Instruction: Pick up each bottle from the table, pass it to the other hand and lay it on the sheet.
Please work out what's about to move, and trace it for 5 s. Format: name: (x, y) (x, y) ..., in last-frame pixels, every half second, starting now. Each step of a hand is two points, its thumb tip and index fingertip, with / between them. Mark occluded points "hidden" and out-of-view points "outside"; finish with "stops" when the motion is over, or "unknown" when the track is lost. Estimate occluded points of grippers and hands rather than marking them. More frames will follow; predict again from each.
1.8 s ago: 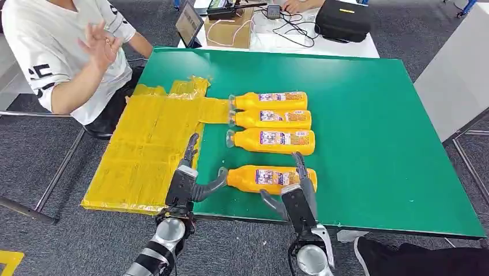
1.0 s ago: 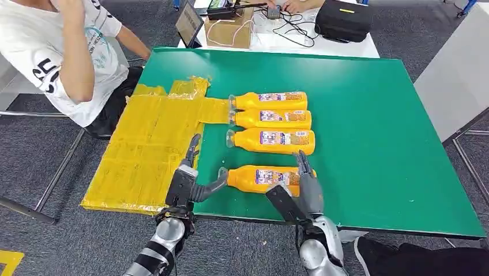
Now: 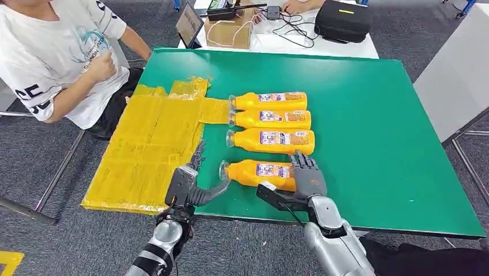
orange detergent bottle: (267, 175) (267, 167) (260, 157) (247, 151) (232, 150) (218, 149) (212, 147) (201, 146) (180, 149) (159, 151) (149, 154)
orange detergent bottle: (273, 141) (273, 141) (273, 141) (273, 141) (273, 141) (273, 141) (273, 141) (273, 141) (273, 141) (273, 141) (274, 159)
left robot hand: (228, 180)/(203, 140) (227, 179)/(201, 139) (224, 174)/(198, 135) (223, 173)/(197, 136) (221, 174)/(198, 142) (220, 174)/(198, 148) (224, 167)/(194, 146) (220, 161)/(187, 143) (201, 161)/(177, 141) (182, 161)/(167, 139) (172, 164)/(163, 136)
right robot hand: (269, 191)/(291, 153) (271, 185)/(290, 157) (271, 176)/(285, 153) (260, 176)/(272, 151) (243, 179)/(255, 153) (225, 181)/(238, 154) (217, 185)/(234, 151) (218, 184)/(238, 144) (229, 173)/(251, 133) (239, 163)/(264, 122) (240, 158)/(265, 116)
human hand (seated person's right) on the left: (109, 55)/(113, 62) (120, 64)/(124, 68) (127, 66)/(131, 70) (130, 70)/(135, 75) (132, 79)/(136, 82) (133, 87)/(137, 90) (133, 88)/(138, 91) (148, 93)/(151, 98) (185, 105)/(185, 114) (223, 117)/(219, 130) (246, 149)/(236, 162)

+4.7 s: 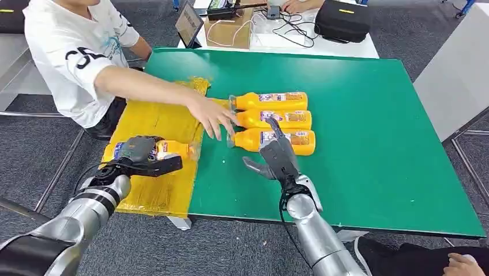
orange detergent bottle: (151, 152) (149, 156) (148, 158) (148, 158) (148, 158) (149, 152) (158, 106) (164, 85) stops
orange detergent bottle: (273, 141) (275, 172) (275, 179) (274, 180) (274, 180) (274, 179) (274, 173) (278, 168) (277, 161) (251, 150) (225, 139)
left robot hand: (174, 161)/(163, 138) (170, 167)/(164, 134) (168, 170)/(165, 133) (169, 171)/(156, 129) (172, 159)/(151, 121) (181, 153)/(159, 118) (188, 152)/(167, 116) (194, 152)/(175, 114) (200, 153)/(183, 115) (210, 157)/(190, 124) (220, 161)/(197, 132)
right robot hand: (244, 159)/(270, 118) (238, 157)/(261, 114) (236, 162)/(258, 117) (242, 182)/(258, 139) (251, 190)/(265, 151) (262, 189)/(275, 153) (266, 186)/(278, 154) (272, 180)/(284, 154) (273, 175)/(288, 151) (250, 172)/(264, 141) (226, 168)/(241, 132)
human hand (seated person's right) on the left: (238, 122)/(233, 136) (252, 167)/(239, 178) (250, 147)/(244, 157) (138, 95)/(139, 101) (113, 122)/(107, 132) (121, 134)/(118, 146) (131, 96)/(130, 107) (133, 83)/(133, 92) (128, 90)/(132, 98) stops

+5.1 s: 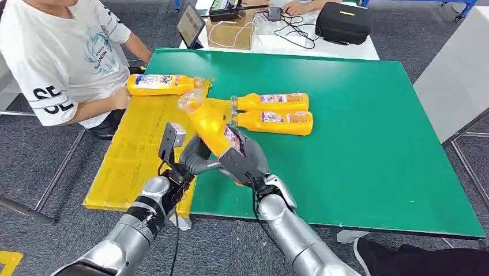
orange detergent bottle: (219, 137) (210, 143) (207, 140) (179, 127) (170, 127) (151, 156) (149, 157) (148, 157) (148, 157) (151, 145) (155, 126)
orange detergent bottle: (273, 122) (273, 122) (273, 122) (273, 122) (276, 153) (275, 179) (274, 179) (274, 179) (274, 179) (273, 178) (273, 175)
left robot hand: (222, 162)/(199, 134) (215, 163)/(193, 137) (214, 160)/(190, 132) (190, 143)/(167, 114) (180, 144)/(158, 115) (173, 163)/(165, 140) (170, 167)/(163, 136) (164, 168)/(158, 132) (155, 164)/(152, 129) (160, 160)/(154, 125) (173, 156)/(162, 120)
right robot hand: (222, 168)/(236, 130) (212, 172)/(225, 135) (203, 177)/(224, 133) (219, 171)/(240, 127) (226, 166)/(247, 122) (231, 162)/(254, 116) (237, 162)/(257, 119) (245, 172)/(259, 128) (253, 184)/(263, 139) (261, 188)/(270, 145) (269, 188)/(281, 149)
human hand (seated person's right) on the left: (127, 89)/(131, 97) (127, 88)/(131, 96) (201, 79)/(206, 88) (247, 114)/(248, 126) (246, 145)/(240, 156) (240, 167)/(237, 187) (214, 106)/(212, 120) (160, 75)/(161, 84) (123, 92)/(125, 100) (119, 102)/(121, 111) (122, 95)/(126, 107)

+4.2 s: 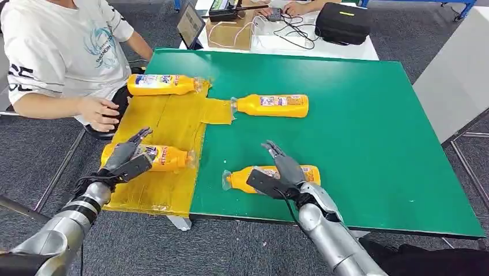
orange detergent bottle: (148, 157) (152, 138) (156, 118) (160, 103) stops
orange detergent bottle: (274, 179) (273, 176) (273, 174) (274, 166) (274, 163) (246, 143) (236, 140) (226, 137) (216, 133) (195, 132) (174, 131)
left robot hand: (152, 162)/(150, 128) (165, 158)/(157, 123) (178, 155)/(165, 118) (191, 152)/(173, 114) (200, 153)/(183, 116) (212, 150)/(196, 114) (214, 145)/(195, 114) (217, 141)/(194, 114) (220, 136)/(193, 114) (202, 133)/(177, 113) (185, 130)/(161, 111)
right robot hand: (256, 188)/(264, 143) (264, 188)/(274, 147) (272, 188)/(285, 150) (280, 187)/(293, 154) (282, 181)/(296, 158) (254, 174)/(267, 143) (244, 171)/(257, 141) (234, 168)/(247, 139) (224, 165)/(238, 136) (232, 169)/(249, 134) (239, 173)/(260, 132)
human hand (seated person's right) on the left: (118, 106)/(118, 114) (121, 99)/(123, 109) (124, 92)/(128, 105) (125, 88)/(131, 101) (124, 85)/(125, 95) (121, 97)/(123, 108) stops

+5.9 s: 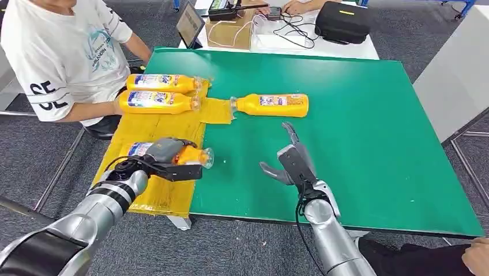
orange detergent bottle: (165, 156) (157, 161) stops
orange detergent bottle: (271, 105) (271, 105) (271, 105) (272, 107) (274, 119) (277, 130) (278, 147) (278, 167) stops
left robot hand: (191, 163)/(196, 144) (187, 172)/(190, 143) (183, 174)/(185, 137) (183, 170)/(183, 133) (186, 157)/(180, 124) (190, 144)/(177, 116) (196, 141)/(179, 112) (203, 146)/(184, 113) stops
right robot hand: (261, 164)/(285, 124) (254, 167)/(276, 125) (250, 163)/(271, 121) (251, 162)/(271, 120) (255, 169)/(276, 130) (259, 177)/(281, 139) (264, 176)/(286, 140) (270, 170)/(289, 134) (273, 164)/(292, 131) (276, 169)/(295, 133) (279, 173)/(298, 135)
human hand (seated person's right) on the left: (121, 97)/(123, 108) (119, 88)/(121, 98) (136, 60)/(140, 68) (248, 97)/(243, 110) (253, 109)/(245, 125) (257, 122)/(246, 139) (258, 138)/(245, 157) (256, 156)/(243, 178) (233, 157)/(224, 178) (174, 147)/(168, 168) (128, 141)/(124, 161)

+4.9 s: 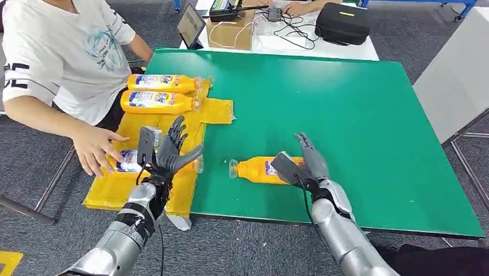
orange detergent bottle: (154, 162) (154, 162) (155, 160) (155, 160) (155, 146) (155, 123) (155, 118) stops
orange detergent bottle: (277, 170) (277, 169) (278, 164) (279, 158) (264, 146) (238, 129) (225, 128) (216, 132) (206, 135) (186, 124) (164, 127)
left robot hand: (202, 147)/(183, 116) (207, 146)/(187, 116) (212, 149)/(194, 118) (212, 150)/(194, 118) (212, 150)/(194, 118) (212, 151)/(195, 117) (217, 152)/(195, 123) (222, 154)/(195, 130) (227, 156)/(196, 137) (205, 140)/(173, 122) (170, 146)/(155, 112)
right robot hand: (279, 172)/(297, 135) (280, 175)/(299, 136) (286, 179)/(303, 145) (292, 174)/(306, 149) (276, 170)/(291, 146) (246, 168)/(266, 139) (231, 173)/(252, 142) (219, 180)/(241, 147) (208, 188)/(229, 152) (221, 186)/(238, 145) (243, 165)/(268, 127)
human hand (seated person's right) on the left: (128, 139)/(123, 161) (128, 148)/(127, 163) (128, 144)/(128, 160) (129, 144)/(129, 160) (128, 130)/(130, 146) (127, 106)/(131, 121) (125, 99)/(128, 113) (123, 97)/(124, 109) (121, 95)/(119, 105) stops

